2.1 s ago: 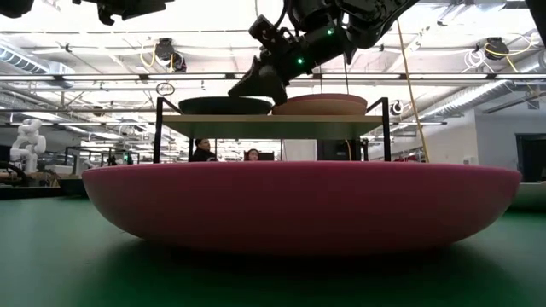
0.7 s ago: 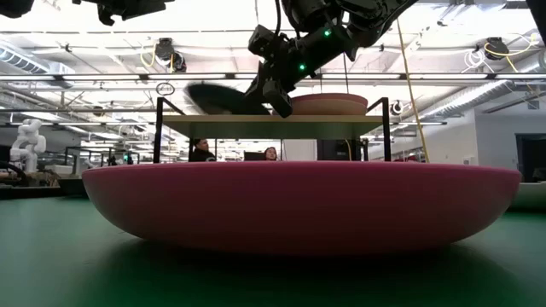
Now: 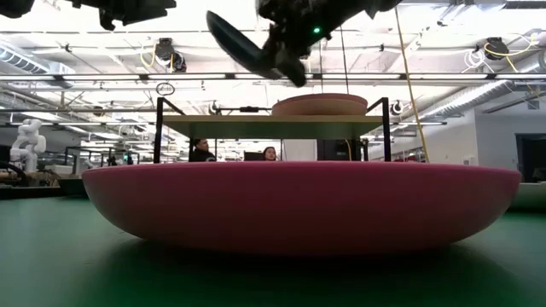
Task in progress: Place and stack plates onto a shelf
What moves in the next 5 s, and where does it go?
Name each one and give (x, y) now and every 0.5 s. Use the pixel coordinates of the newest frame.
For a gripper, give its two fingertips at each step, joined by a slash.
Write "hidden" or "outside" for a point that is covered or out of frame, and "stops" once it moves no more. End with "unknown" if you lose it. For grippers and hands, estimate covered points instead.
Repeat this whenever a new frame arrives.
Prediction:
dark green plate: (242, 47) (305, 54) (316, 87) (316, 89) (316, 91) (317, 93) (317, 95) stops
robot's left gripper: (168, 11)/(176, 3) (172, 19)/(179, 10) (179, 25)/(187, 18) (179, 25)/(187, 18) (179, 25)/(187, 18) (179, 25)/(187, 17) outside (231, 16)/(225, 22) (233, 20)/(221, 18) (230, 31)/(212, 31) (226, 9)/(204, 17)
robot's right gripper: (251, 64)/(251, 64) (311, 60)/(311, 60) (330, 99)/(330, 99) (329, 87)/(329, 83) (336, 79)/(336, 75) (339, 83)/(339, 76) (337, 44)/(336, 42) outside outside stops

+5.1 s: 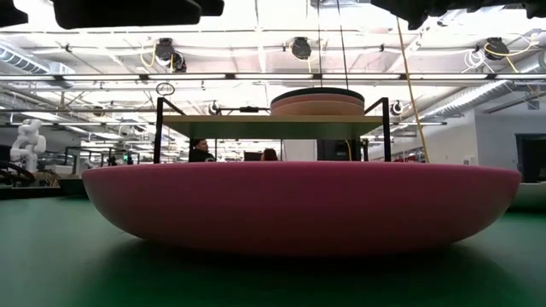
magenta plate: (301, 206) (301, 206) (301, 206) (301, 206) (301, 206) (290, 199) (271, 188) (271, 27) (297, 58) (306, 76) (313, 90)
robot's left gripper: (224, 6)/(202, 15) (211, 18)/(184, 33) (208, 32)/(177, 50) (166, 92)/(108, 123) (138, 149)/(56, 192) (153, 177)/(79, 209) (152, 195)/(147, 198) (215, 39)/(214, 40) (266, 71)/(266, 72) (277, 61)/(277, 62) (293, 94)/(293, 95)
robot's right gripper: outside outside outside/(371, 1) outside/(371, 1) outside/(371, 2) outside/(371, 4) outside/(371, 4) outside/(370, 1) outside outside outside

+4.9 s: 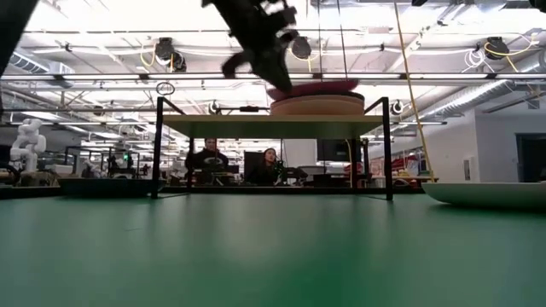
white plate: (503, 195) (503, 195) (503, 195) (503, 195) (503, 195) (503, 195) (503, 195) (503, 195) (503, 195) (503, 195) (479, 188)
robot's left gripper: (290, 89)/(290, 89) (298, 87)/(297, 88) (295, 76)/(290, 81) outside outside outside stops
robot's right gripper: outside outside outside outside (389, 28)/(385, 35) (422, 80)/(410, 87) (479, 99)/(460, 110) (523, 133)/(499, 141) (500, 169)/(481, 171) (486, 189)/(472, 186) (485, 187)/(485, 187)

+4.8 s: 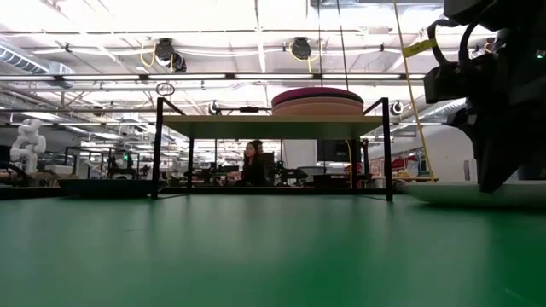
white plate: (486, 194) (469, 178) (378, 97) (288, 15) (260, 115) (237, 195) (238, 196) (238, 196) (243, 192) (256, 124) (272, 38)
robot's right gripper: (482, 187)/(480, 187) (502, 157)/(502, 157) outside outside outside (284, 10)/(284, 10) (305, 107)/(293, 108) (332, 176)/(303, 163) (324, 221)/(306, 206) (317, 181)/(317, 181) outside

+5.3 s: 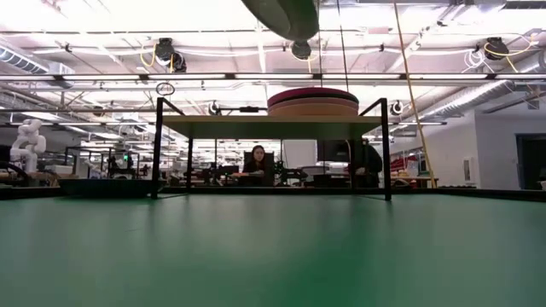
white plate: (279, 4) (247, 44) (235, 81) (230, 99) (228, 104) (227, 108) stops
robot's right gripper: outside (247, 28)/(247, 28) (221, 77)/(221, 77) (234, 102)/(234, 102) (231, 105)/(231, 104) (228, 97)/(231, 95) (226, 87)/(230, 86) outside outside outside outside

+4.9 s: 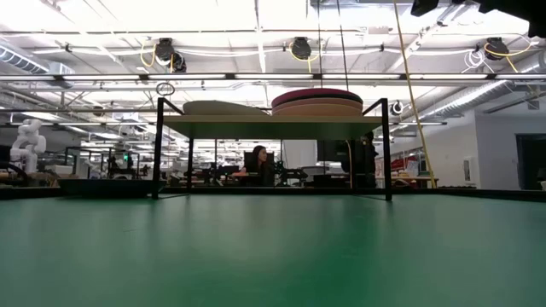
robot's left gripper: outside outside (184, 31)/(186, 29) (120, 106)/(122, 107) (102, 157)/(103, 161) (116, 174)/(116, 179) (111, 188)/(110, 194) (110, 188)/(109, 194) (112, 200)/(113, 204) (101, 181)/(101, 181) (107, 183)/(106, 187)

